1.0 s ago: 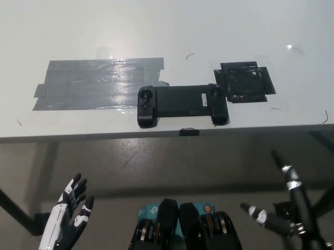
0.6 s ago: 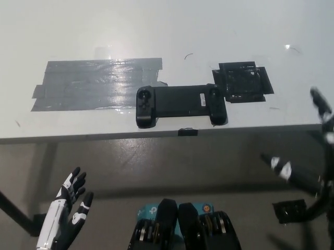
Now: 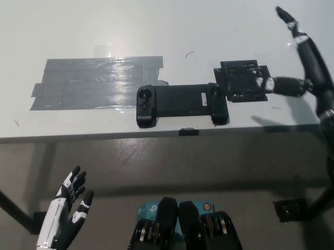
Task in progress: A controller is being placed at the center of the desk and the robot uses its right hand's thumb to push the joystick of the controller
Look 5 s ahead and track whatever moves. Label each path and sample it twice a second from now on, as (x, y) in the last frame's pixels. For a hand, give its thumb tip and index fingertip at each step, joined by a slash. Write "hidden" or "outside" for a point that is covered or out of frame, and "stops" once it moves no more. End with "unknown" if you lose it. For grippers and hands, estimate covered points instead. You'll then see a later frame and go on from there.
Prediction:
left robot hand: (91, 192)/(78, 167) (92, 188)/(80, 163) (93, 186)/(81, 161) (95, 182)/(82, 156) (98, 181)/(83, 155) (99, 182)/(83, 155) (99, 181)/(83, 155) (99, 179)/(84, 152) stops
right robot hand: (249, 82)/(278, 8) (227, 80)/(246, 18) (215, 89)/(229, 34) (215, 93)/(231, 45) (214, 93)/(232, 46) (211, 93)/(228, 46) (210, 92)/(230, 51) (211, 89)/(233, 48) (210, 87)/(233, 47) (210, 87)/(234, 52) (209, 83)/(233, 45)

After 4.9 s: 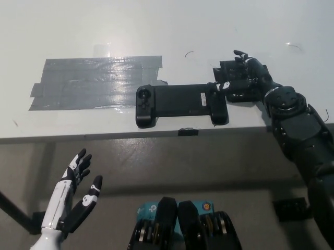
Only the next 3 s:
right robot hand: (210, 87)/(235, 52) (204, 66)/(227, 17) (204, 72)/(231, 15) (236, 130)/(268, 59) (228, 203)/(246, 140) (224, 208)/(239, 147) (222, 208)/(235, 147)

